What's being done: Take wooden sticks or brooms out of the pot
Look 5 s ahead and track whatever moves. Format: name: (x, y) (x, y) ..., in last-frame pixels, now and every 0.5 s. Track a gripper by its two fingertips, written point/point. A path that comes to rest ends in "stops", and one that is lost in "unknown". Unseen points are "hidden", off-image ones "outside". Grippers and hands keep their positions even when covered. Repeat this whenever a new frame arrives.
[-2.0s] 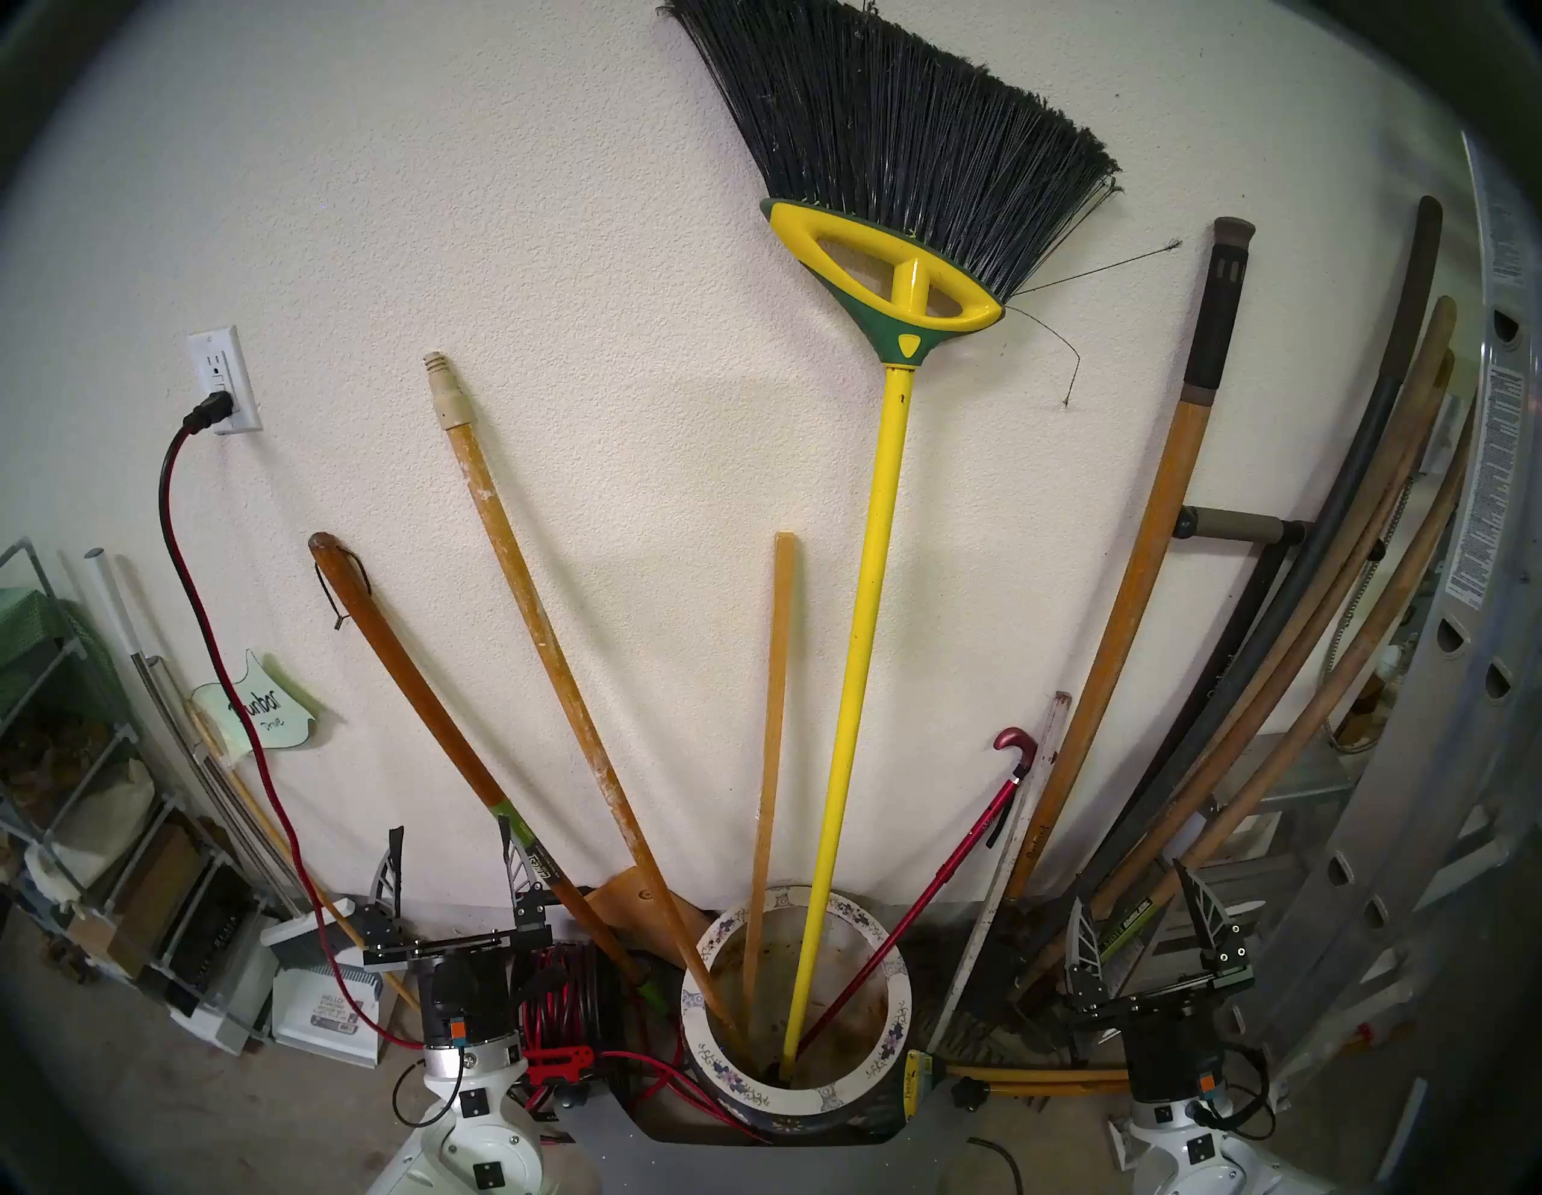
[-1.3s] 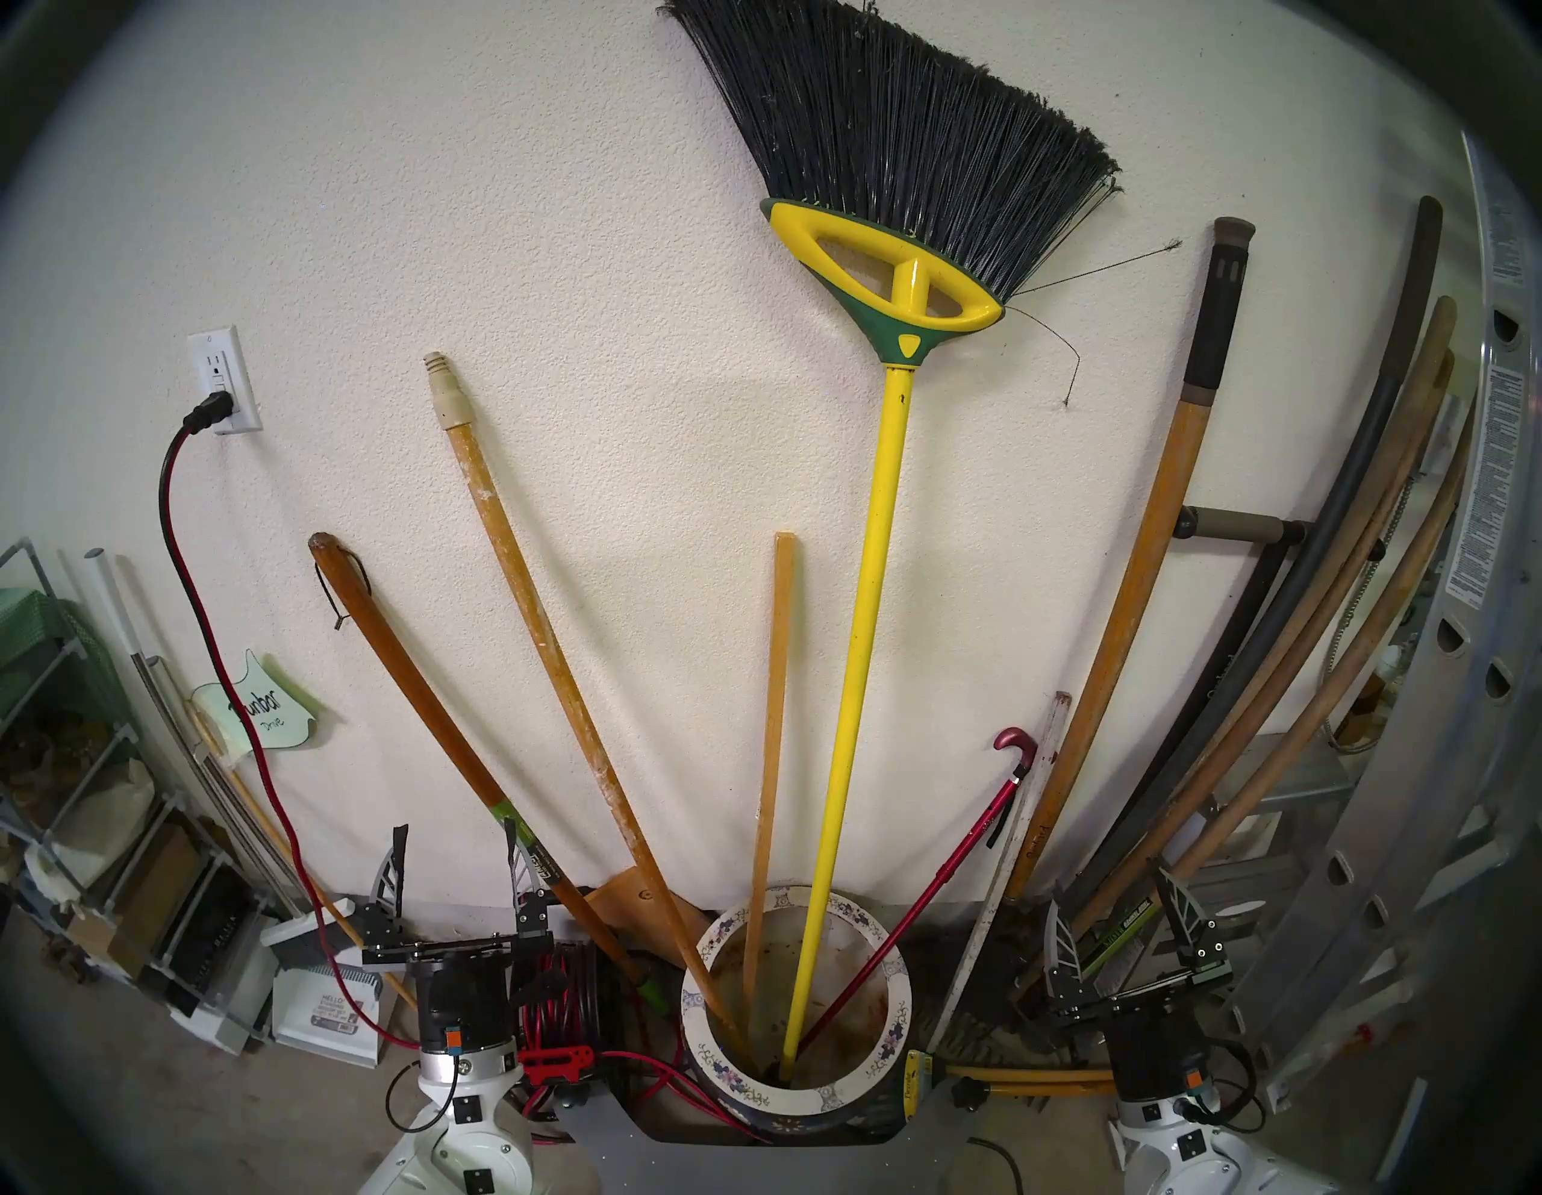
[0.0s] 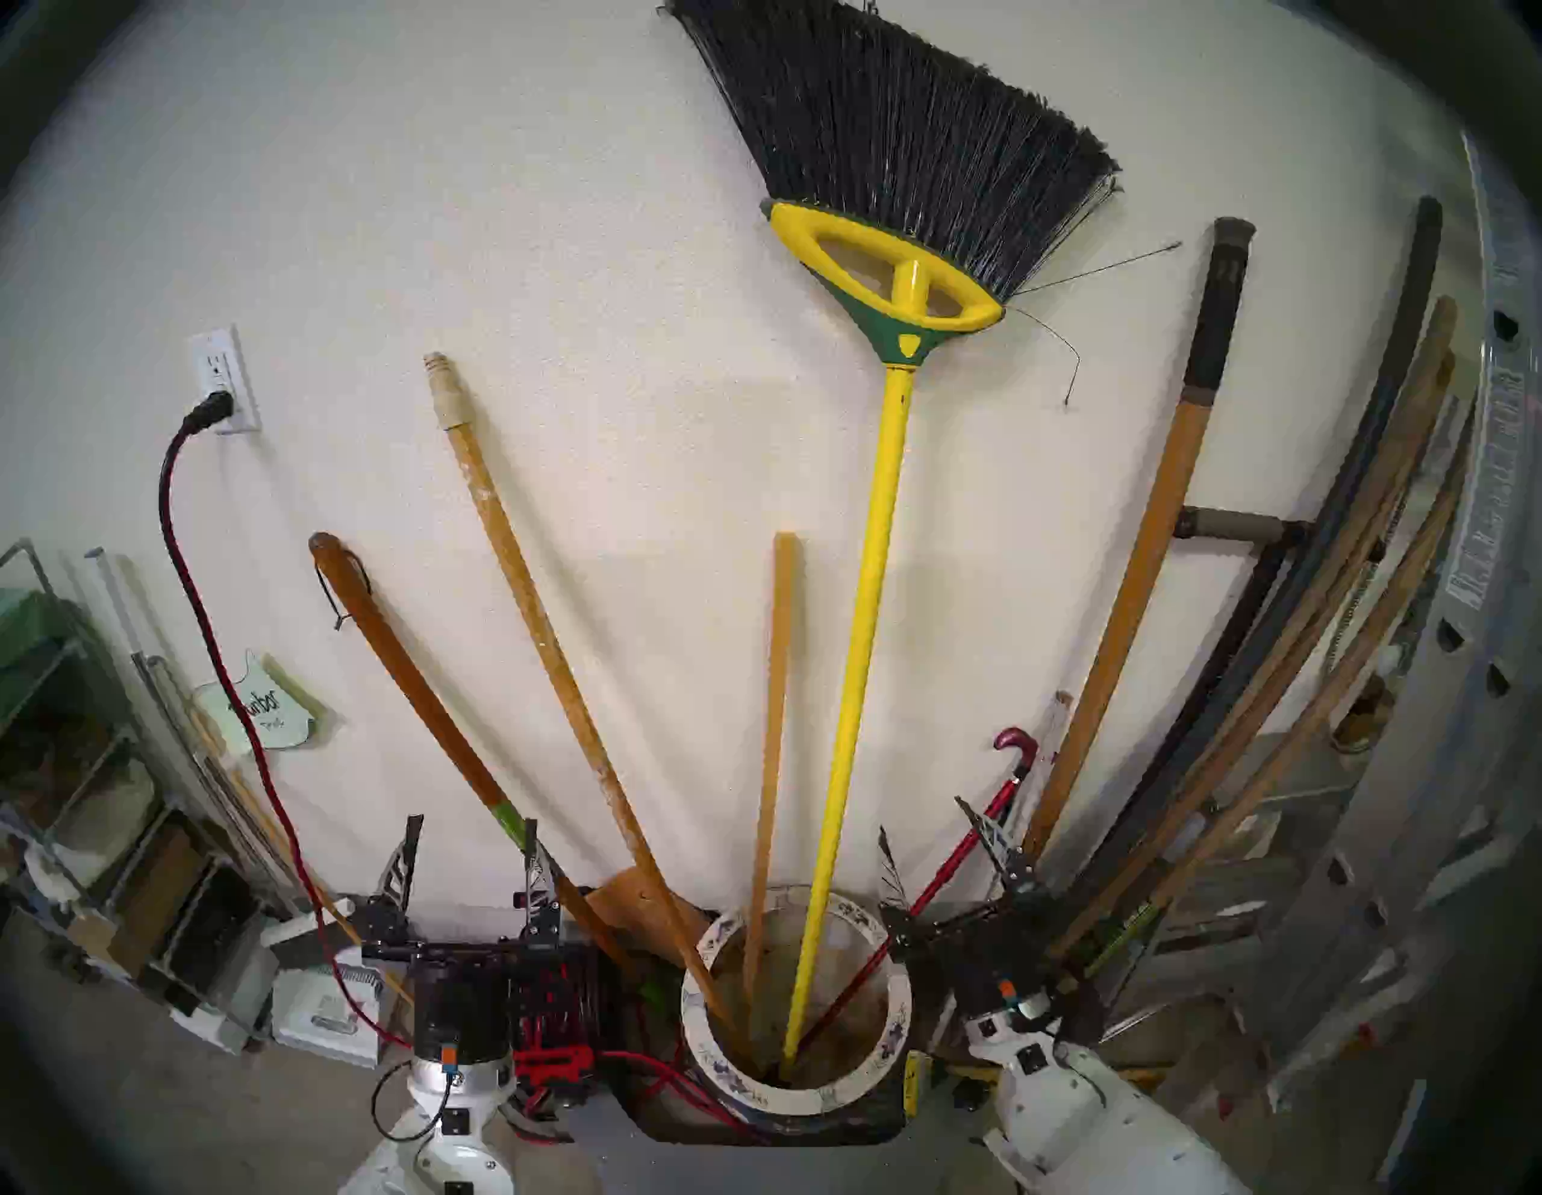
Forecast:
yellow broom with black bristles: (889, 458) (889, 458) (889, 458) (889, 458) (889, 458) (889, 458) (894, 458) (945, 466) (995, 473) (1042, 480) (1064, 483)
robot's left gripper: (425, 818)/(529, 822) (417, 834)/(524, 838) (417, 850)/(525, 853) (423, 852)/(531, 855) (435, 842)/(540, 844) (445, 833)/(548, 837) (446, 828)/(549, 833) (464, 820)/(565, 827) (499, 823)/(596, 833) (531, 824)/(624, 836) (527, 801)/(619, 812)
robot's right gripper: (958, 804)/(881, 835) (902, 764)/(830, 791) (880, 742)/(807, 760) (891, 751)/(822, 764) (876, 765)/(809, 779) (886, 784)/(820, 797) (882, 786)/(818, 798) (877, 796)/(816, 809) (880, 801)/(830, 815) (899, 816)/(888, 819) (907, 837)/(896, 842)

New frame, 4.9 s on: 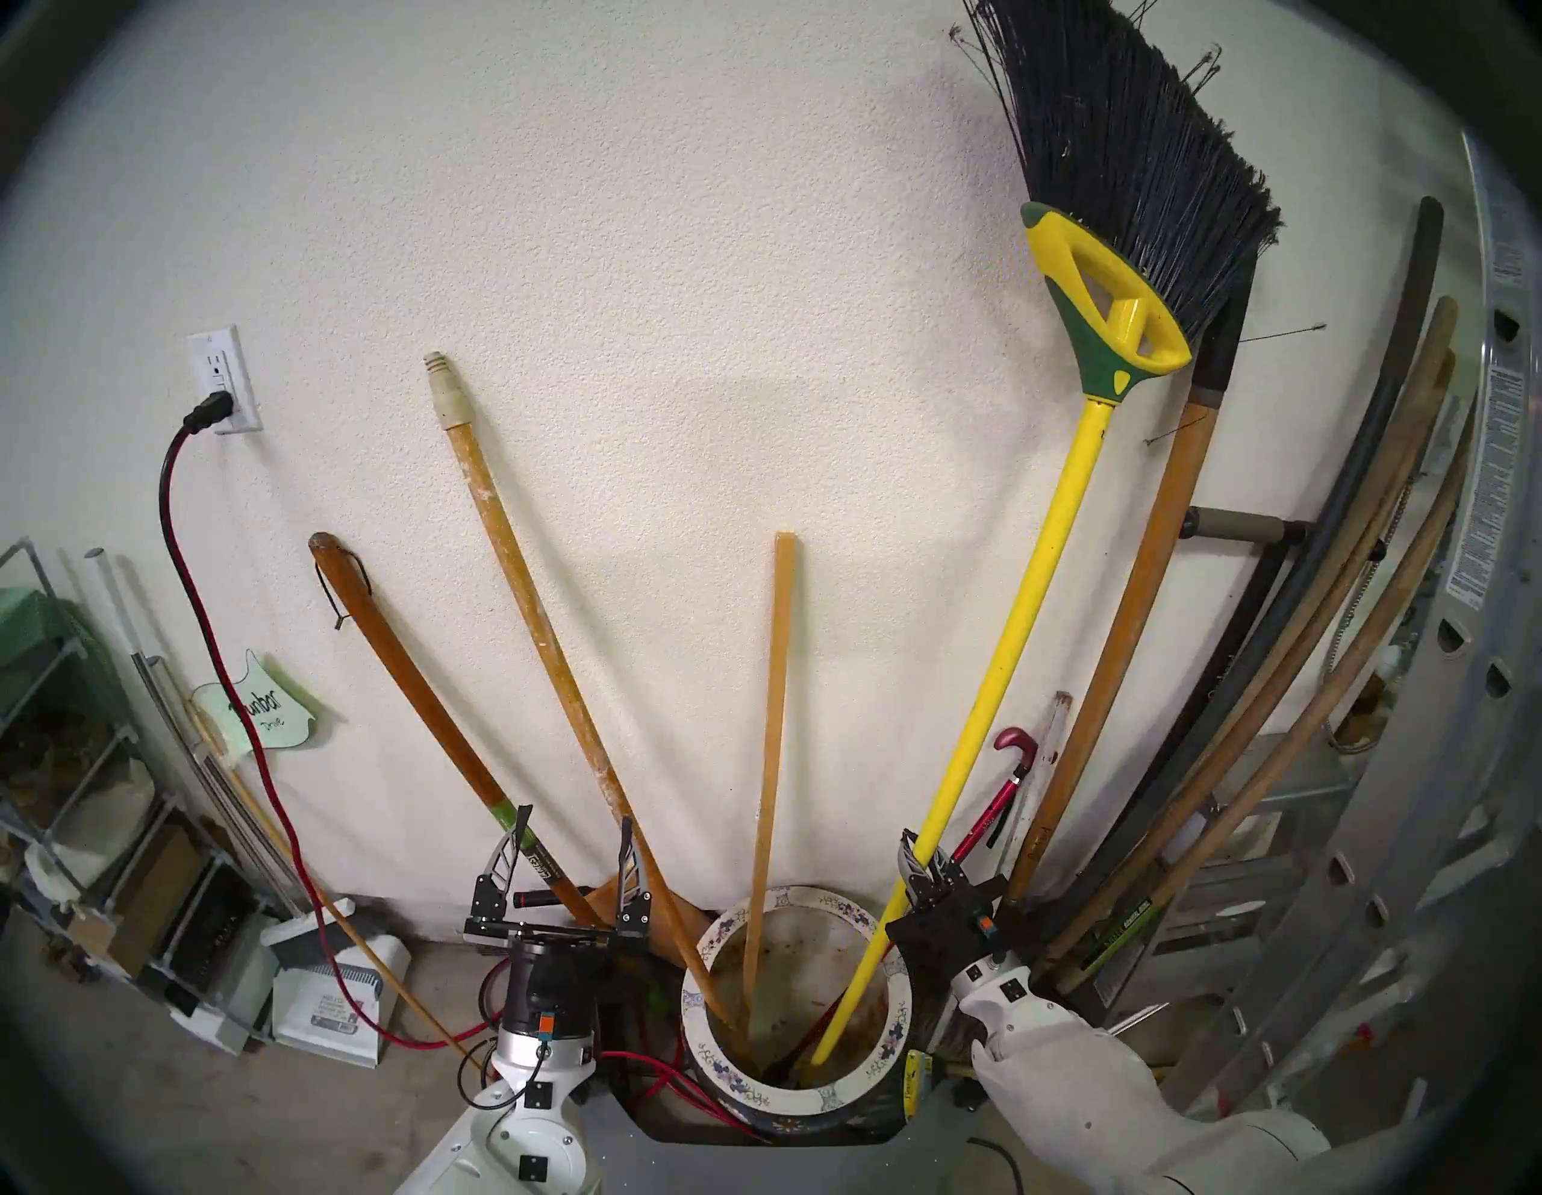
yellow broom with black bristles: (1067, 484) (1053, 479) (1038, 475) (1024, 470) (1008, 470) (1012, 471) (1021, 473) (1028, 473) (1022, 467) (996, 445) (891, 354)
robot's left gripper: (532, 806)/(624, 817) (507, 777)/(602, 791) (525, 727)/(630, 758) (578, 727)/(682, 786) (636, 741)/(726, 825) (723, 756)/(802, 854) (809, 771)/(880, 863) (884, 777)/(948, 855) (940, 801)/(977, 844) (943, 782)/(952, 795) (925, 659)/(935, 672)
robot's right gripper: (908, 832)/(897, 836) (881, 864)/(870, 871) (850, 893)/(840, 901) (846, 903)/(836, 911) (839, 909)/(829, 918) (834, 914)/(824, 921) (840, 913)/(831, 920) (844, 915)/(834, 922) (850, 915)/(840, 921) (856, 895)/(845, 901) (865, 815)/(853, 821)

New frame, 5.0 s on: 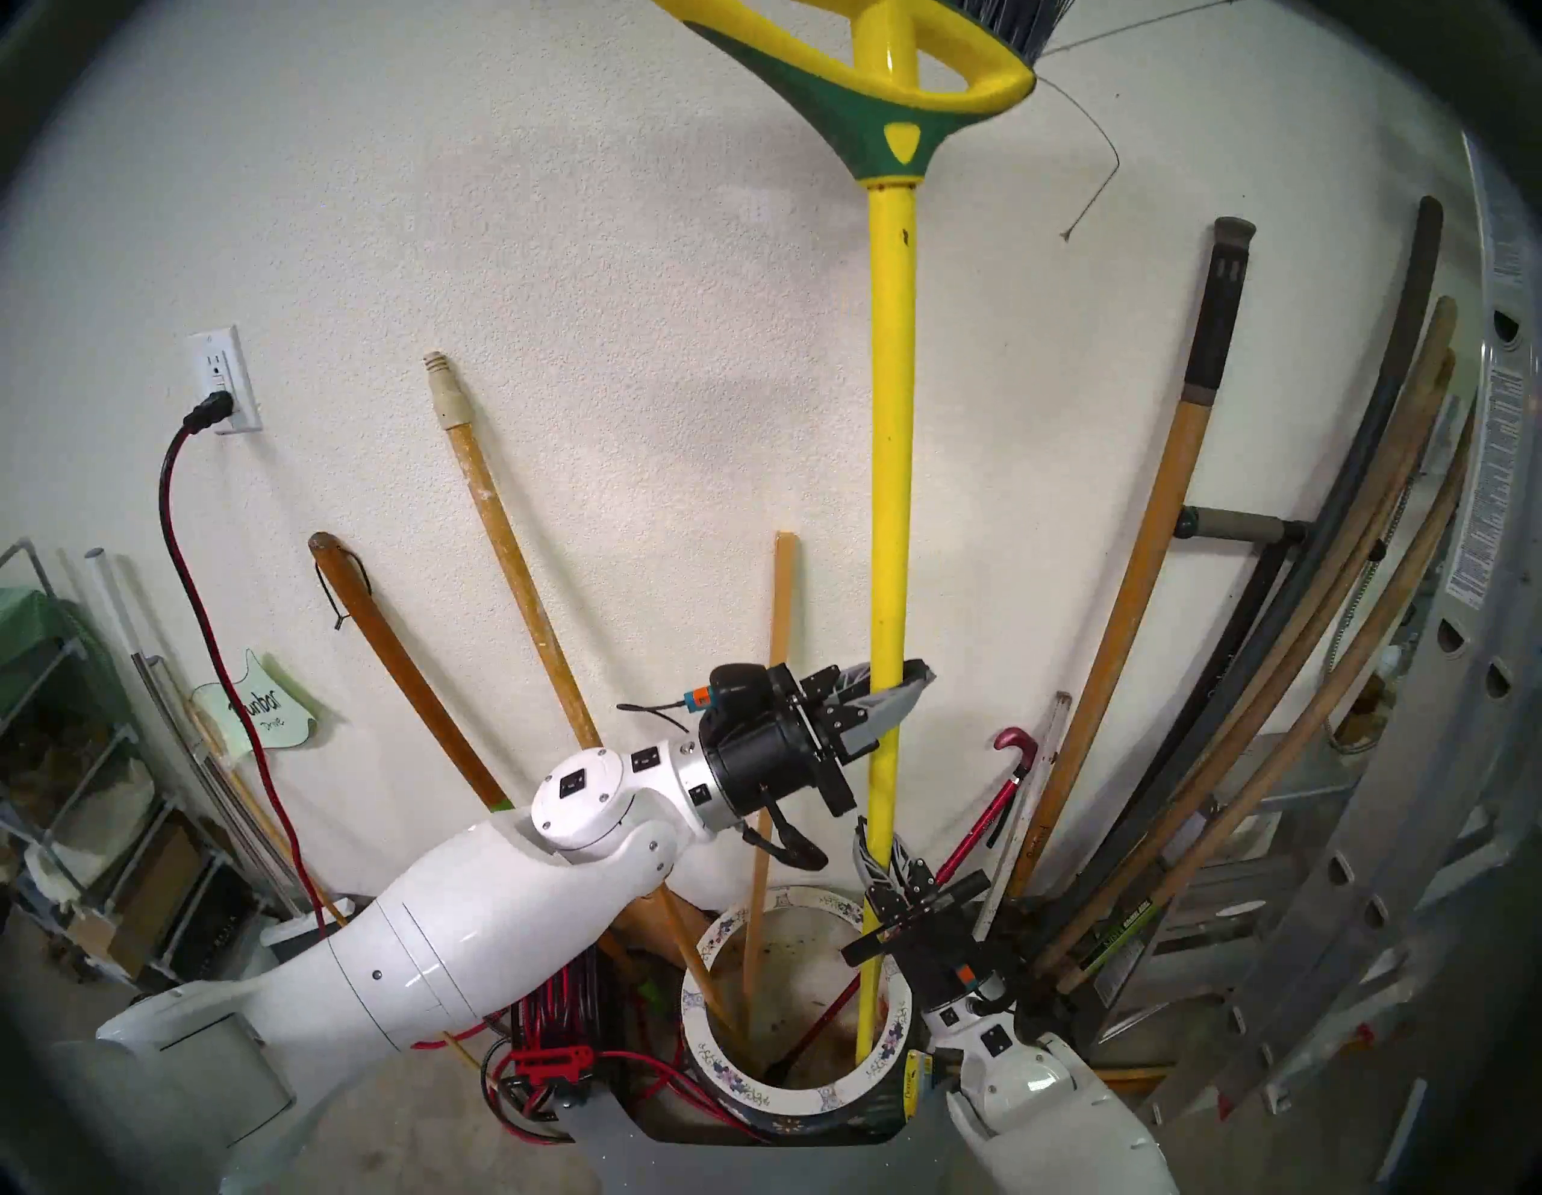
yellow broom with black bristles: (891, 354) (964, 323) (954, 299) (969, 275) (1012, 248) (1067, 231) (1140, 228) (1190, 252) (1201, 326) (1229, 377) (1220, 324)
robot's left gripper: (925, 659)/(935, 672) (953, 610)/(963, 623) (967, 553)/(979, 564) (989, 504)/(1002, 516) (1032, 469)/(1045, 481) (1070, 444)/(1084, 458) (1137, 451)/(1152, 466) (1175, 457)/(1191, 472) (1171, 457)/(1187, 473) (1192, 463)/(1214, 486) (1195, 422)/(1219, 445)
robot's right gripper: (865, 815)/(853, 821) (857, 794)/(845, 800) (881, 752)/(870, 758) (900, 713)/(888, 720) (927, 679)/(915, 685) (931, 655)/(919, 661) (960, 652)/(949, 659) (998, 663)/(988, 670) (941, 687)/(931, 695) (880, 699)/(866, 713) (939, 706)/(924, 719)

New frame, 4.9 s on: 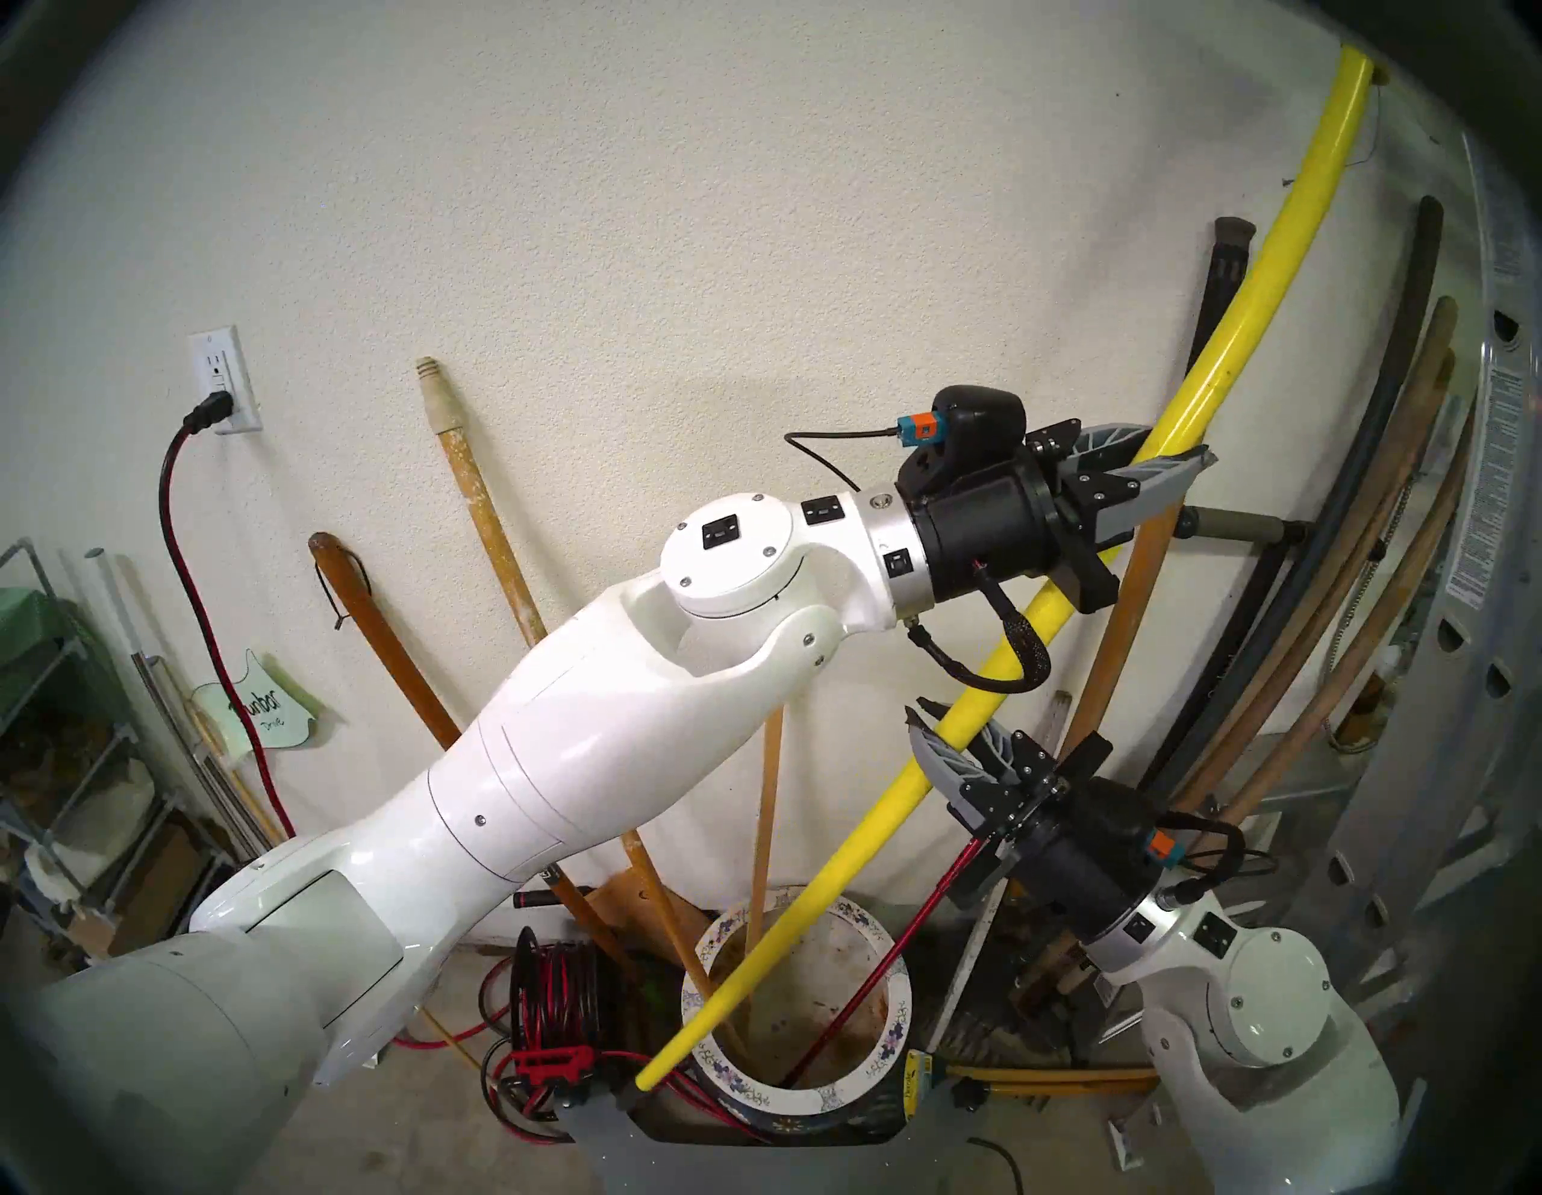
yellow broom with black bristles: (1238, 330) (1144, 301) (1087, 337) (1091, 349) (1095, 361) (1068, 377) (1021, 394) (1034, 414) (1106, 427) (1178, 439) (1196, 455)
robot's left gripper: (1201, 432)/(1225, 455) (1162, 391)/(1187, 410) (1127, 430)/(1149, 447) (1119, 516)/(1136, 533) (1120, 548)/(1135, 565) (1094, 563)/(1109, 579) (1053, 611)/(1065, 628) (1030, 655)/(1042, 672) (1046, 684)/(1058, 703) (1076, 726)/(1085, 748) (1085, 732)/(1092, 752)
robot's right gripper: (925, 703)/(911, 716) (1005, 712)/(992, 726) (1041, 739)/(1027, 752) (1034, 770)/(1020, 781) (1015, 784)/(1001, 793) (1012, 788)/(1000, 795) (990, 818)/(978, 824) (961, 853)/(949, 858) (969, 840)/(958, 844) (979, 821)/(968, 824) (984, 805)/(974, 808)

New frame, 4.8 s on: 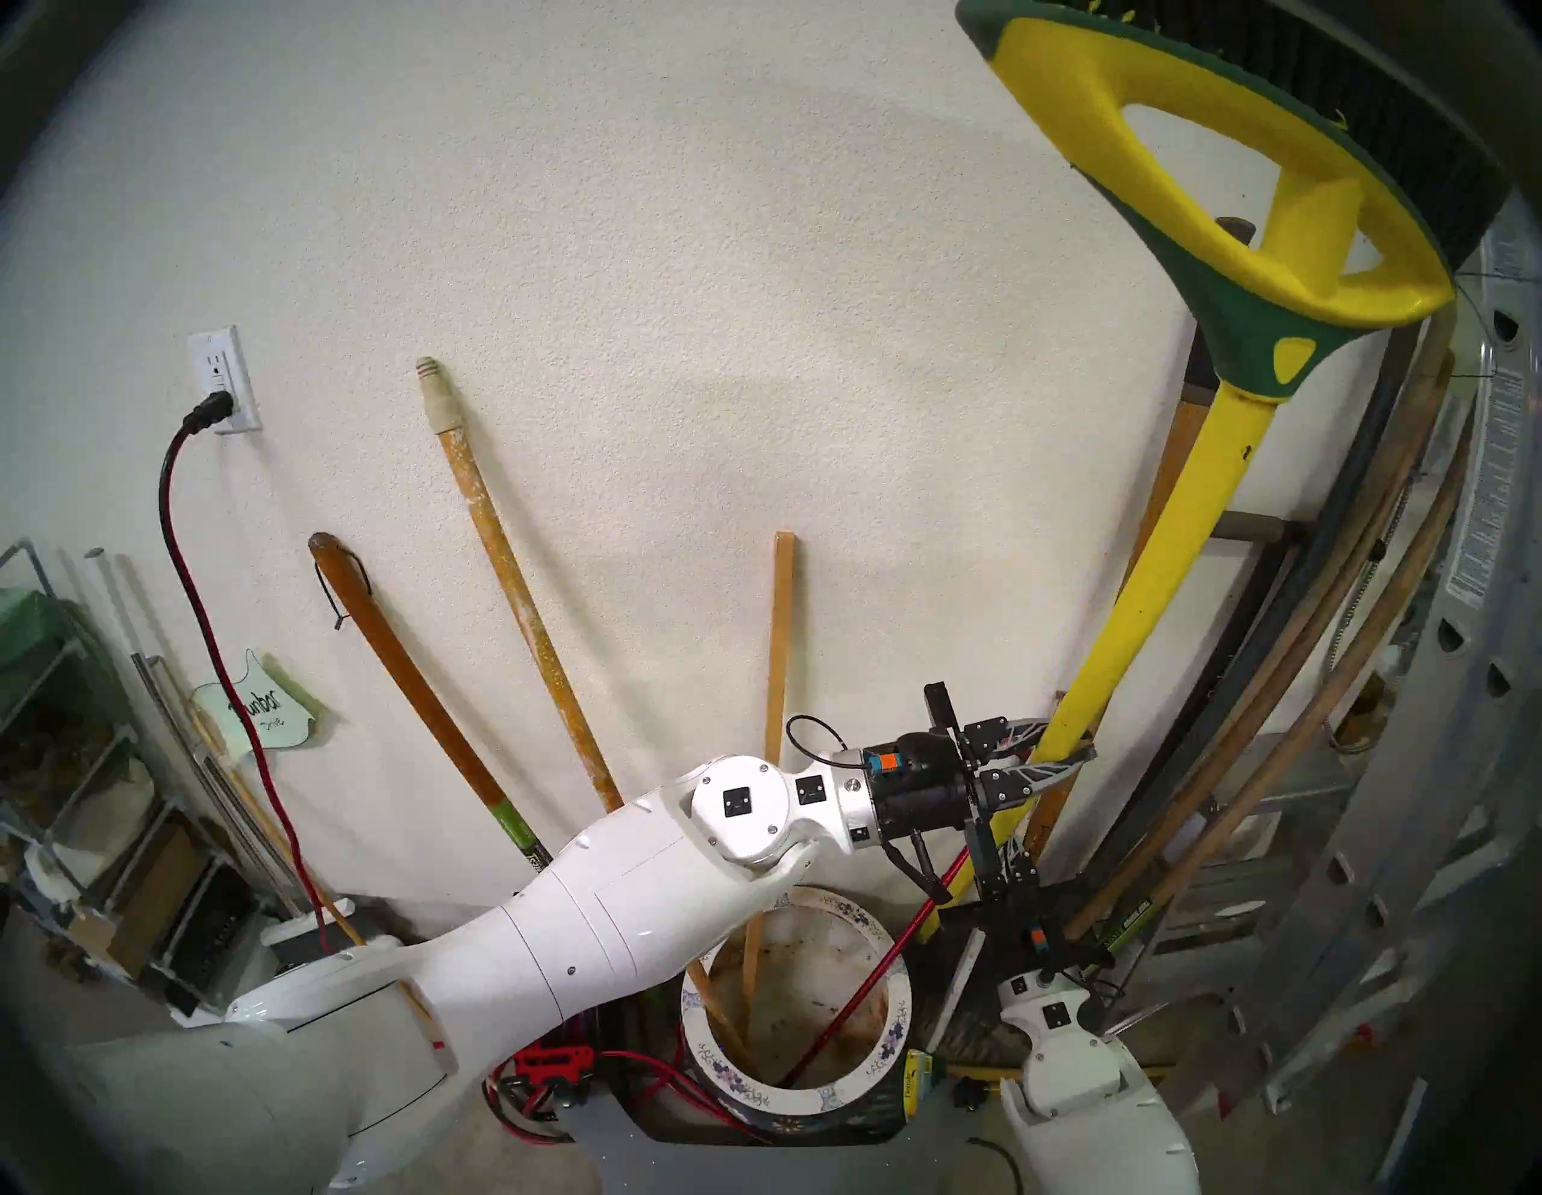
yellow broom with black bristles: (1212, 470) (1173, 432) (1143, 410) (1150, 446) (1156, 482) (1081, 491) (972, 508) (966, 506) (962, 506) (957, 504) (906, 509)
robot's left gripper: (1090, 738)/(1098, 758) (1077, 713)/(1085, 732) (1073, 677)/(1081, 694) (1076, 713)/(1085, 729) (1092, 725)/(1101, 742) (1049, 713)/(1059, 729) (969, 695)/(979, 707) (964, 687)/(975, 699) (928, 656)/(973, 705) (920, 643)/(969, 694) (871, 653)/(925, 701)
robot's right gripper: (985, 810)/(975, 812) (981, 796)/(970, 798) (973, 801)/(963, 803) (978, 869)/(968, 872) (989, 880)/(979, 883) (973, 877)/(964, 880) (982, 916)/(980, 917) (995, 920)/(993, 921) (996, 911)/(993, 912) (987, 903)/(985, 904) (974, 899)/(971, 900)

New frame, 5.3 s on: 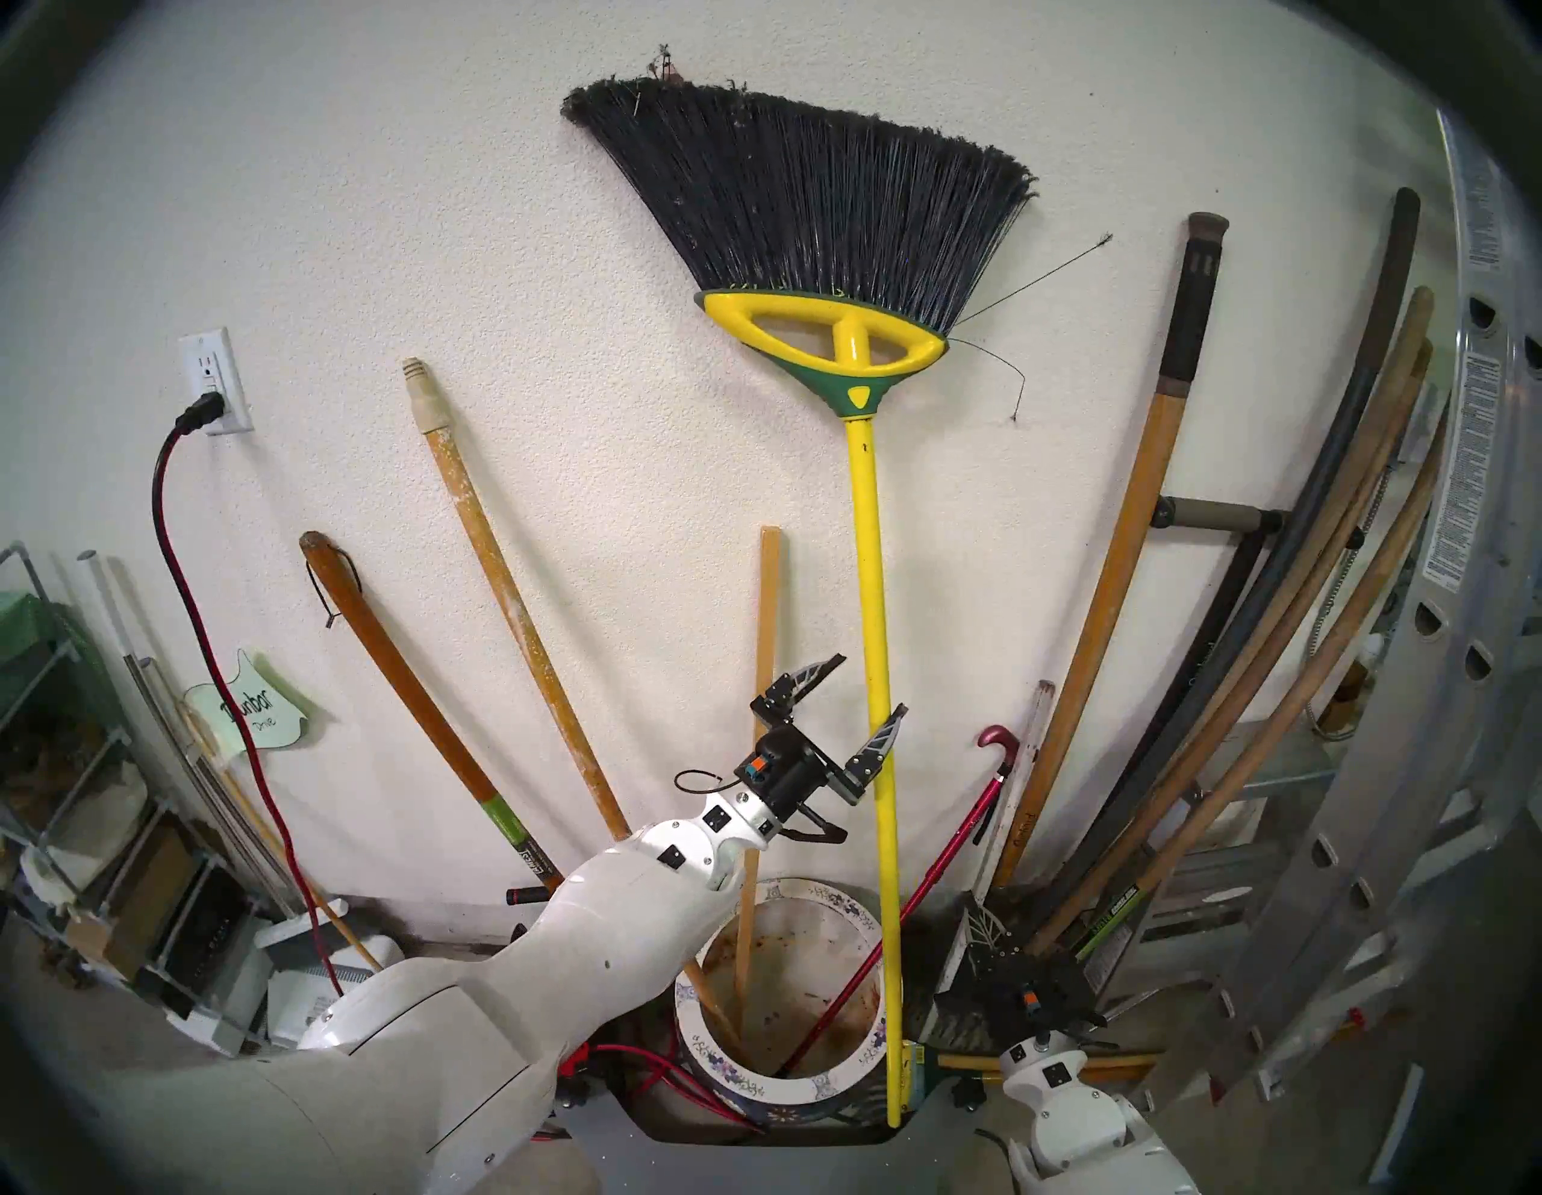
yellow broom with black bristles: (867, 516) (879, 508) (1022, 489) (1000, 501) (1012, 501) (1025, 503) (1038, 503) (1045, 500) (1051, 496) (1048, 495) (1063, 499)
robot's left gripper: (847, 659)/(902, 705) (904, 712)/(920, 727) (990, 736)/(1005, 755) (986, 701)/(1000, 713) (1000, 681)/(1013, 692) (1016, 678)/(1029, 688) (1018, 671)/(1032, 682) (1032, 665)/(1046, 676) (1046, 623)/(1113, 673) (1020, 629)/(1087, 678) (1006, 638)/(1075, 684)
robot's right gripper: (965, 899)/(963, 900) (965, 907)/(963, 908) (981, 907)/(979, 908) (1019, 904)/(1016, 905) (1029, 900)/(1026, 901) (1027, 906)/(1025, 906) (1025, 901)/(1022, 901) (1032, 898)/(1030, 898) (1046, 892)/(1043, 892) stops

